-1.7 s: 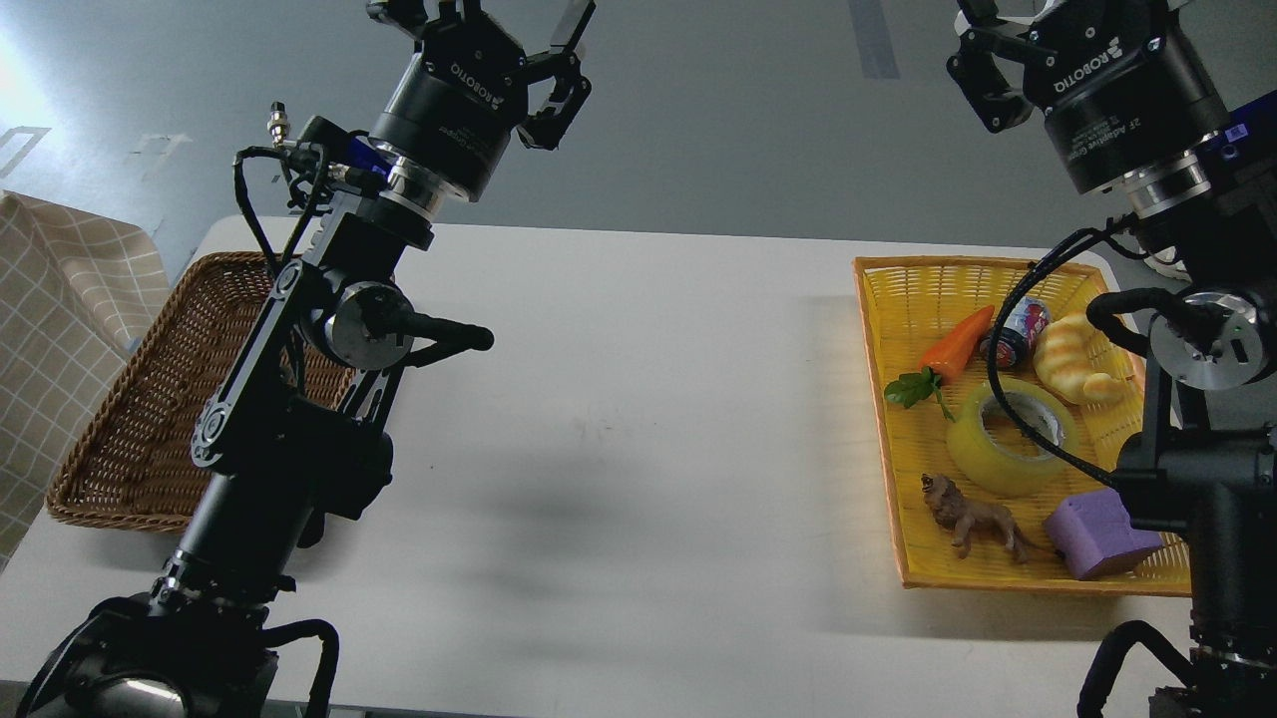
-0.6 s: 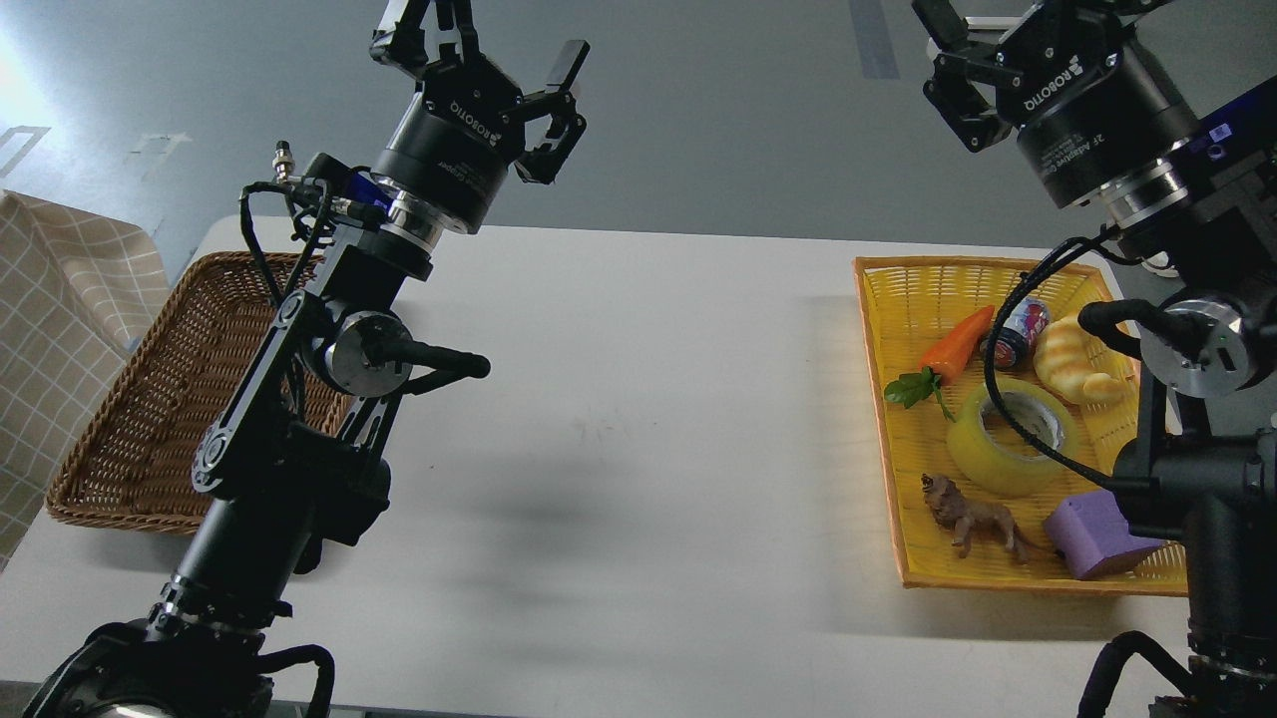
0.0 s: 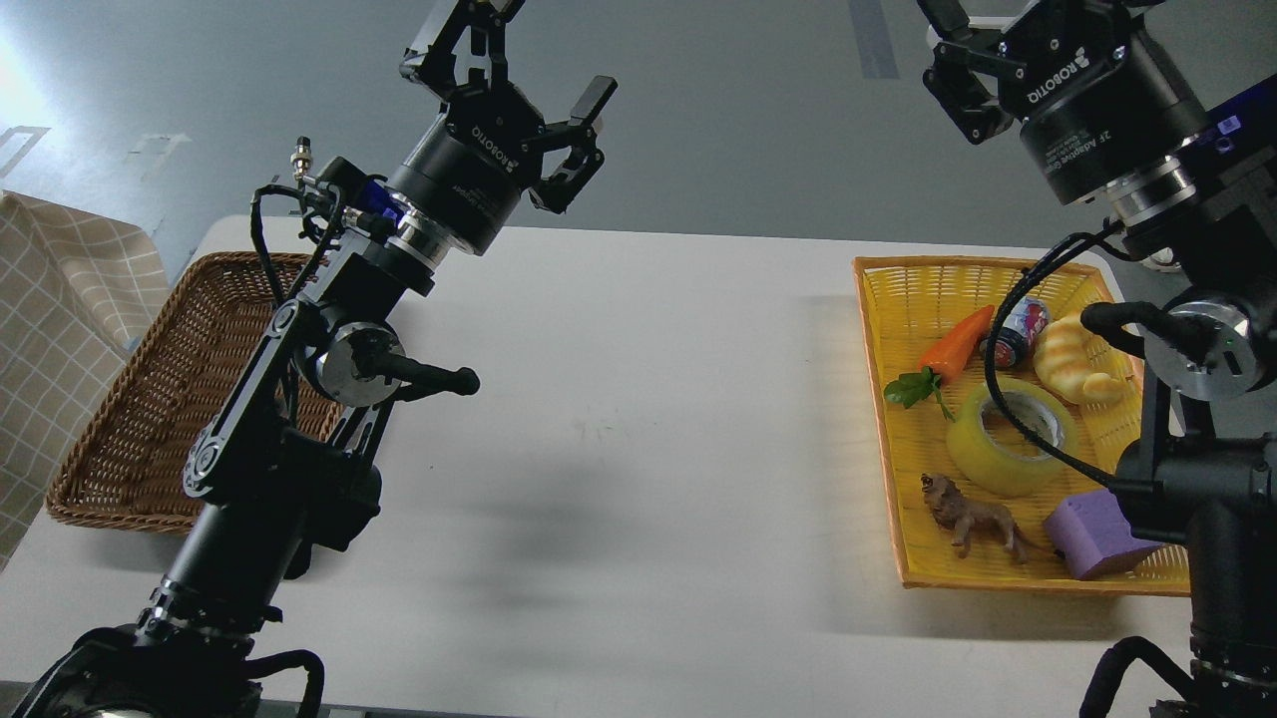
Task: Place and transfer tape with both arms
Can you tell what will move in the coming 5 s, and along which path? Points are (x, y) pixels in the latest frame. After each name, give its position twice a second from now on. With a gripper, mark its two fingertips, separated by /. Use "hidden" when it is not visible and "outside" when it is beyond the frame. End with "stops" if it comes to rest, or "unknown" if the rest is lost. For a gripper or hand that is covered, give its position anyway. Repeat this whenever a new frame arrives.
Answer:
robot's left gripper: outside/(603, 71) outside/(579, 58) outside/(575, 55) outside/(563, 50) outside/(554, 48) outside/(552, 52) stops
robot's right gripper: outside outside outside outside outside/(922, 56) (1072, 83)/(1112, 135) (1241, 36)/(1263, 101) (1160, 226)/(1243, 242) (1094, 331)/(1164, 352) (1060, 372)/(1126, 387) (1057, 400)/(1119, 408)

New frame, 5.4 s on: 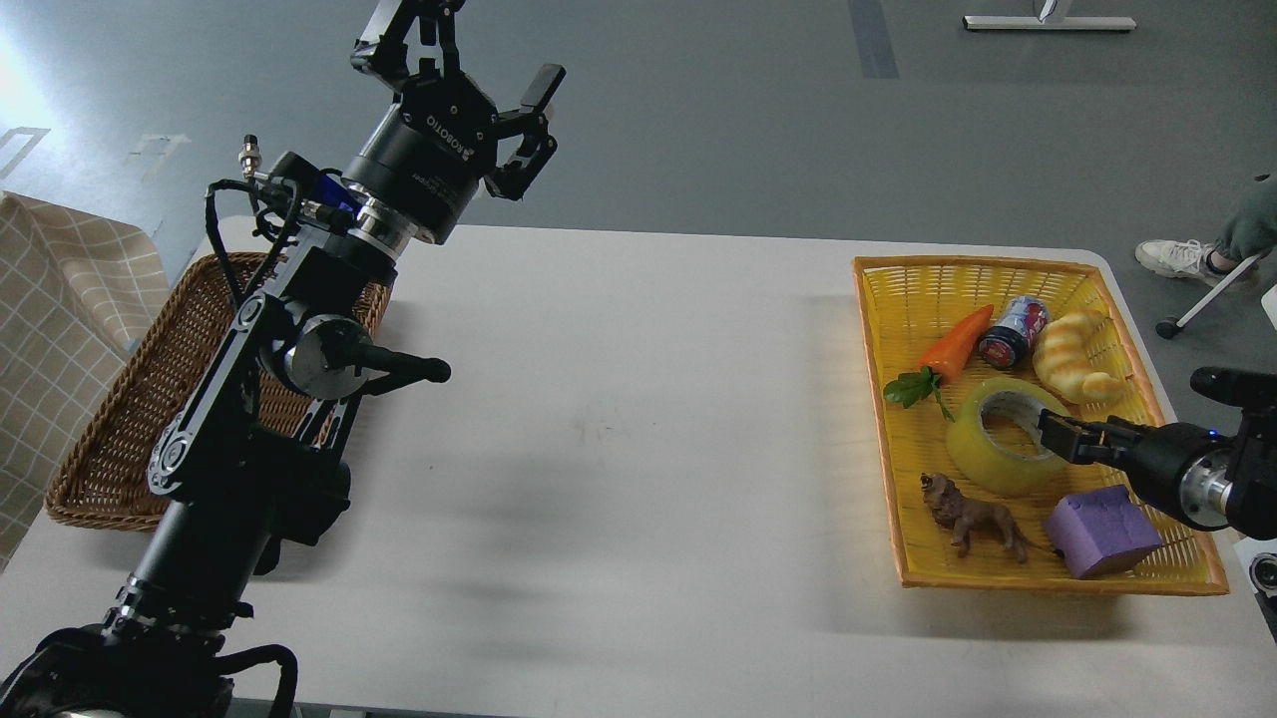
yellow tape roll: (1010, 435) (1010, 435) (1010, 435) (1012, 400) (1016, 351) (988, 246) (789, 254) (628, 360) (634, 398) (639, 413) (642, 425)
robot's left gripper: outside/(550, 61) outside/(547, 69) outside/(544, 70) outside/(544, 70) outside/(542, 70) outside/(541, 69) outside/(531, 65) outside/(506, 57) outside/(505, 62) outside/(491, 57) outside/(488, 62)
robot's right gripper: (1042, 416)/(1102, 424) (1042, 421)/(1084, 425) (1045, 423)/(1080, 426) (1052, 430)/(1068, 432) (1047, 394)/(1062, 395) (1052, 230)/(1063, 231) (795, 208)/(801, 206) (658, 335)/(662, 334) (662, 367)/(666, 365) (657, 388)/(676, 378) (646, 397)/(702, 371)

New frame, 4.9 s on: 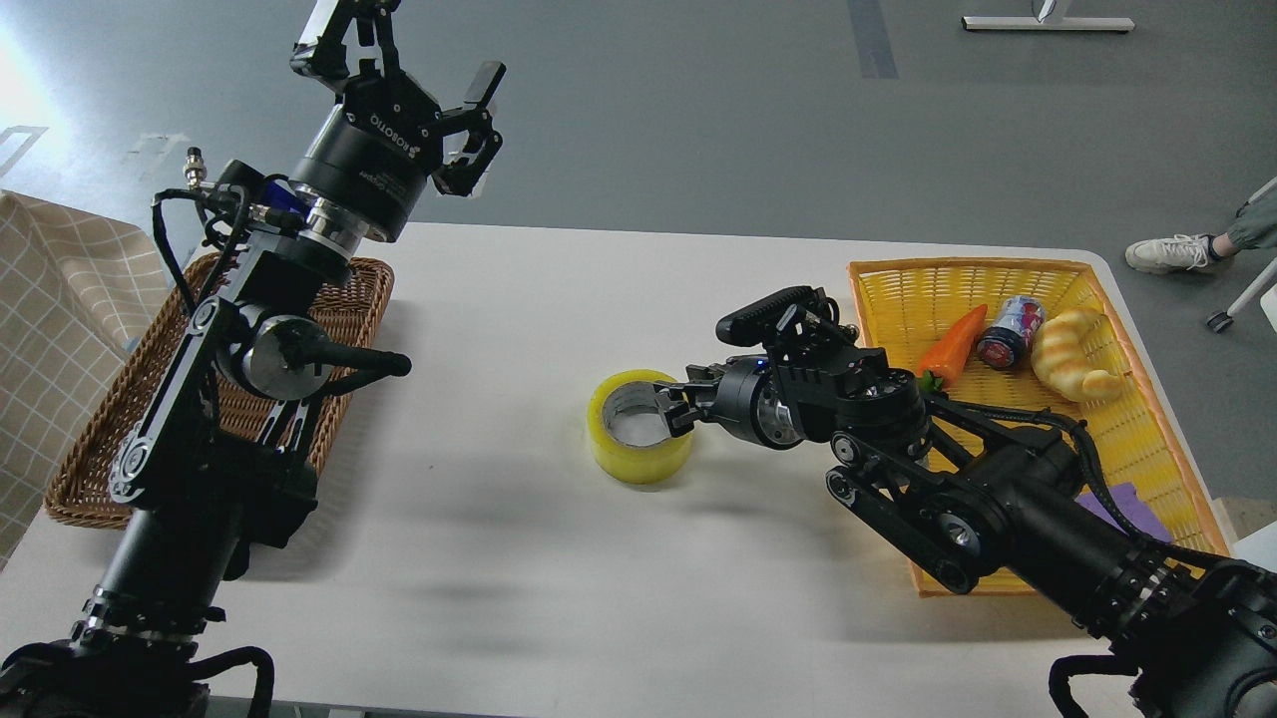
robot's left gripper: outside/(489, 58) outside/(467, 70) outside/(469, 58) outside outside/(520, 24) (588, 197)/(505, 183) (617, 322)/(545, 284) (690, 359)/(621, 324) (653, 365)/(585, 337) (648, 383)/(582, 355) (649, 417)/(586, 384)
robot's right gripper: (649, 398)/(694, 376) (627, 260)/(701, 240) outside/(822, 24) outside outside outside outside outside outside outside outside

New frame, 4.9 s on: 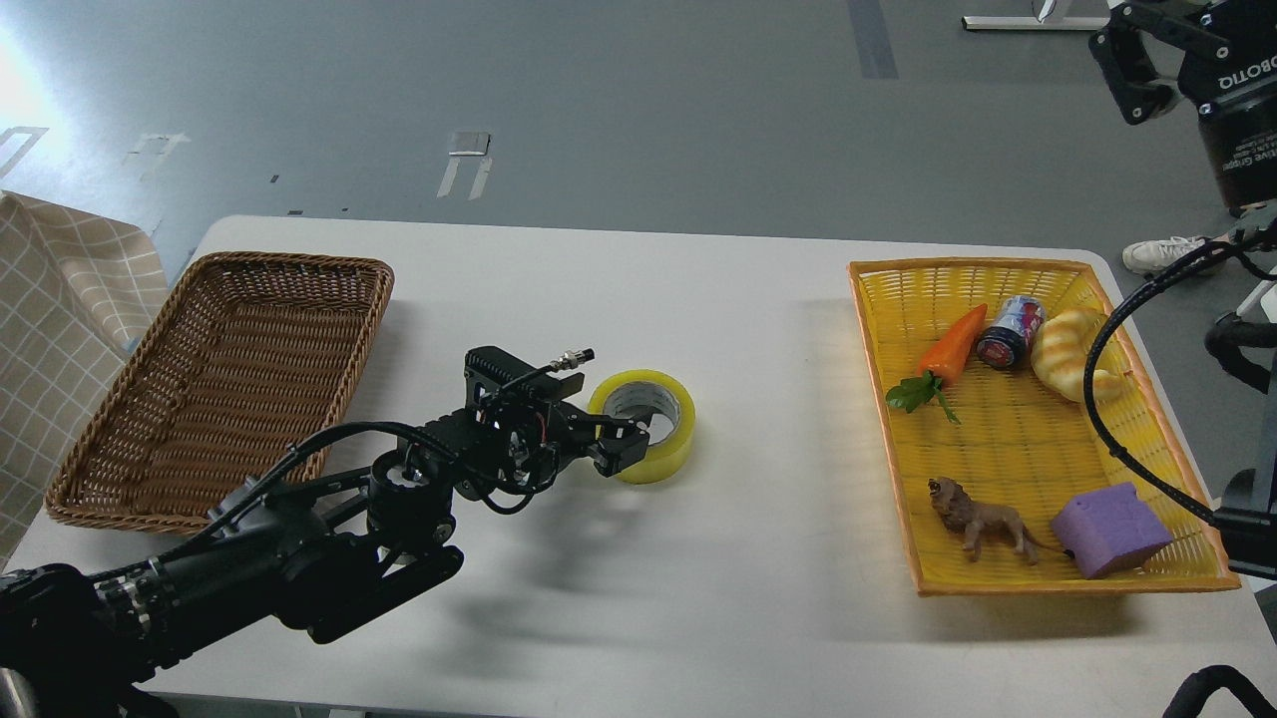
yellow tape roll: (642, 425) (642, 425) (636, 427) (618, 381) (502, 291) (374, 272) (298, 310) (254, 344) (248, 363) (243, 375) (243, 375)
robot's left gripper: (649, 417)/(586, 384) (631, 396)/(605, 383) (615, 394)/(611, 392) (601, 352)/(597, 350) (505, 243)/(500, 240) (350, 234)/(345, 231) (271, 269)/(265, 267) (217, 314)/(208, 311) (222, 331)/(162, 320) (200, 232)/(132, 248) outside
robot's right gripper: outside outside outside outside outside outside outside outside/(1040, 12) outside/(1030, 20) outside/(1008, 44) outside/(962, 44)

